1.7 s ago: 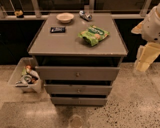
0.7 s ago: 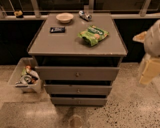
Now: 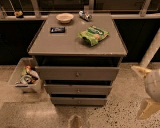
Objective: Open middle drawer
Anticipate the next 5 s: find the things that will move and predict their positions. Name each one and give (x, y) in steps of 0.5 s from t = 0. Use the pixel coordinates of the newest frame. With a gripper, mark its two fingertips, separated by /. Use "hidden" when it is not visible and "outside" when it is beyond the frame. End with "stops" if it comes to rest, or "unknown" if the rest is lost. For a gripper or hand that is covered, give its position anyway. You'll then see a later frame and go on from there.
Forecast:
robot gripper: (132, 67)/(140, 118) (122, 86)/(128, 122) (112, 105)/(116, 126) (105, 117)/(108, 127) (106, 116)/(108, 127) (103, 103)/(105, 127) (100, 93)/(104, 121) (99, 88)/(104, 115) (100, 88)/(106, 115) (100, 86)/(106, 113) (101, 84)/(106, 110)

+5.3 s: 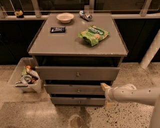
robot gripper: (101, 83)/(106, 109) (99, 82)/(104, 105) (96, 81)/(101, 102) (95, 81)/(99, 100) (94, 82)/(99, 100) (94, 83)/(98, 98) (94, 84)/(96, 93) (94, 85)/(95, 93) (94, 86)/(95, 94) (94, 88)/(96, 97) (95, 88)/(96, 97)

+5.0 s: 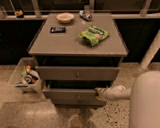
gray drawer with knob: (78, 90) (78, 90) (78, 91) (78, 92) (78, 92) (78, 92) (78, 92) (78, 92) (78, 93) stops
robot gripper: (95, 88)/(96, 97) (95, 89)/(96, 97) (95, 89)/(96, 98) (95, 90)/(96, 99) (95, 91)/(96, 100) (95, 91)/(96, 100) (95, 91)/(96, 100) (95, 92)/(96, 101) (95, 93)/(96, 102) (95, 93)/(96, 102) (94, 94)/(96, 103)

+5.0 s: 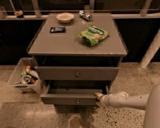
gray drawer with knob: (77, 94) (77, 94) (77, 95) (77, 96) (77, 96) (77, 96) (77, 98) stops
robot gripper: (94, 94)/(96, 103) (95, 95)/(96, 104) (95, 96)/(96, 106) (95, 97)/(96, 107) (94, 97)/(96, 107) (95, 99)/(97, 108) (95, 101)/(97, 111) (95, 101)/(97, 111) (95, 101)/(97, 111) (95, 101)/(97, 111) (95, 103)/(97, 112)

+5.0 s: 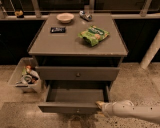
gray drawer with knob: (77, 98) (77, 99) (77, 100) (77, 100) (77, 101) stops
robot gripper: (95, 103)/(97, 112) (95, 104)/(97, 113) (96, 105)/(97, 115) (95, 106)/(97, 116) (95, 107)/(97, 117) (95, 107)/(97, 117) (95, 107)/(97, 117) (96, 108)/(97, 117) (96, 108)/(97, 118) stops

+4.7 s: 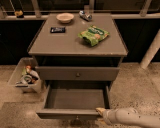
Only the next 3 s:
robot gripper: (96, 109)/(97, 119) (96, 109)/(97, 119) (96, 109)/(97, 119) (96, 110)/(97, 120) (96, 110)/(97, 120) (95, 109)/(99, 122) (95, 106)/(104, 127)

